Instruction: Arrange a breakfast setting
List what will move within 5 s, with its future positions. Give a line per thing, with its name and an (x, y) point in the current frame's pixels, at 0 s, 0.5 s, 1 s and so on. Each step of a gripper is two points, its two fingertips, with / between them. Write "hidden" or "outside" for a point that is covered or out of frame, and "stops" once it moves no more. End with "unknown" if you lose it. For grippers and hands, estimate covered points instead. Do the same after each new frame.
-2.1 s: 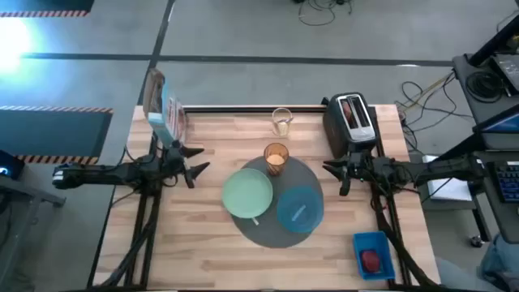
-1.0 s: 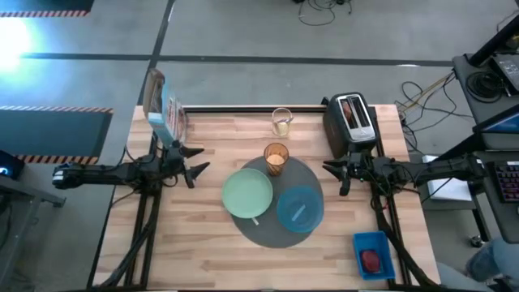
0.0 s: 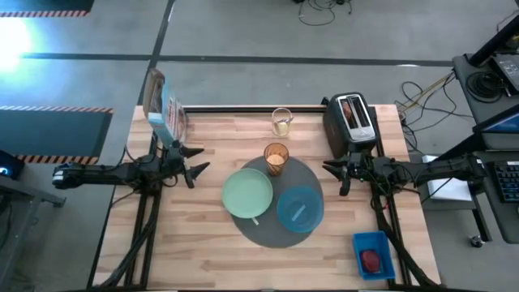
robot's right gripper: (320, 167)/(321, 164) (320, 167)/(321, 164) (320, 167)/(321, 164) (320, 167)/(321, 164) (320, 167)/(321, 164) (320, 167)/(321, 164) (320, 167)/(321, 164) (320, 165)/(321, 163) (324, 153)/(324, 151) (322, 158)/(322, 156) (316, 158)/(318, 153)

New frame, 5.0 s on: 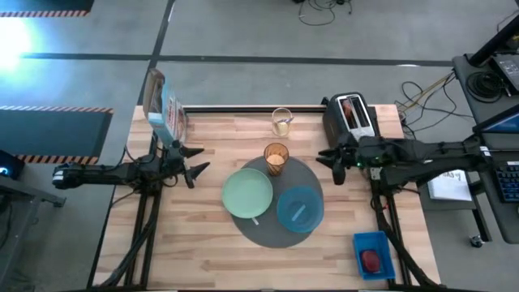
robot's right gripper: (316, 158)/(318, 153) (301, 165)/(304, 156) (291, 168)/(290, 159) (287, 169)/(285, 160) (281, 167)/(279, 157) (281, 163)/(279, 154) (280, 167)/(279, 162) (280, 165)/(280, 165) (287, 160)/(287, 160) (299, 154)/(299, 154) (301, 147)/(301, 147)

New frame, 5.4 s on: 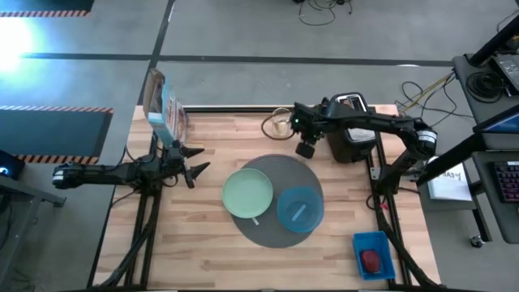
robot's right gripper: (305, 135)/(305, 135) (309, 118)/(309, 118) (308, 118)/(308, 118) (309, 120)/(310, 119) (310, 119)/(311, 117) (318, 117)/(319, 116) (314, 132)/(314, 132) (306, 165)/(305, 160) (305, 164)/(304, 157) (303, 157)/(303, 150) (303, 156)/(303, 149)

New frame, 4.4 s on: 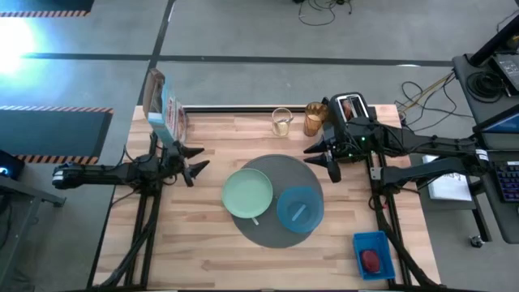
robot's left gripper: (205, 149)/(209, 160) (202, 145)/(208, 154) (201, 141)/(206, 147) (205, 142)/(205, 149) (216, 147)/(216, 155) (204, 157)/(213, 164) (210, 161)/(220, 168) (181, 172)/(194, 174) (174, 168)/(187, 168) (175, 167)/(188, 168) (169, 160)/(183, 160)
robot's right gripper: (304, 159)/(303, 152) (303, 156)/(303, 149) (303, 156)/(303, 149) (303, 151)/(304, 144) (313, 137)/(315, 129) (323, 133)/(327, 126) (322, 137)/(326, 131) (331, 125)/(336, 120) (334, 123)/(339, 117) (330, 125)/(336, 119) (325, 127)/(330, 122)

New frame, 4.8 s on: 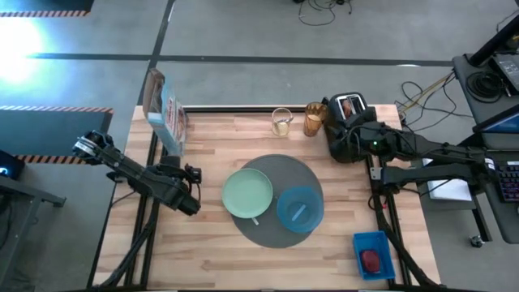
robot's left gripper: (173, 163)/(187, 163) (166, 159)/(184, 159) (161, 152)/(179, 149) (172, 144)/(189, 143) (170, 144)/(187, 144) (166, 147)/(183, 147) (165, 149)/(182, 148) (164, 148)/(181, 146) (163, 147)/(180, 142) (167, 147)/(182, 142) (168, 146)/(180, 142)
robot's right gripper: (327, 126)/(333, 121) (321, 130)/(327, 124) (316, 134)/(321, 129) (312, 140)/(316, 134) (308, 144)/(312, 138) (300, 135)/(304, 128) (293, 117)/(299, 111) (323, 108)/(328, 103) (329, 127)/(334, 122) (334, 130)/(339, 125) (342, 129)/(347, 125)

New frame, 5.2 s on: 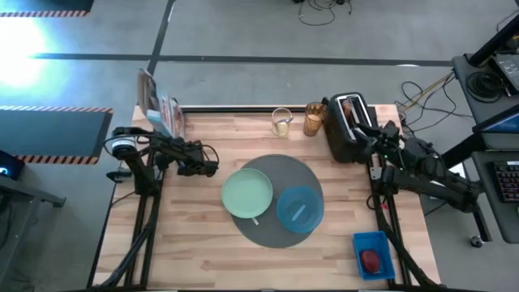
light blue cereal box: (162, 112) (171, 111) (189, 116) (208, 130) (215, 140) (215, 142) (214, 142) (213, 143) (206, 143) (199, 144) (195, 145)
robot's left gripper: (169, 145)/(179, 141) (176, 143)/(184, 141) (182, 145)/(190, 144) (196, 149)/(205, 151) (198, 160)/(203, 162) (193, 161)/(205, 165) (192, 160)/(207, 164) (197, 159)/(211, 163) (200, 159)/(215, 163) (199, 156)/(214, 161) (204, 154)/(219, 160)
robot's right gripper: (346, 131)/(350, 126) (339, 139)/(344, 134) stops

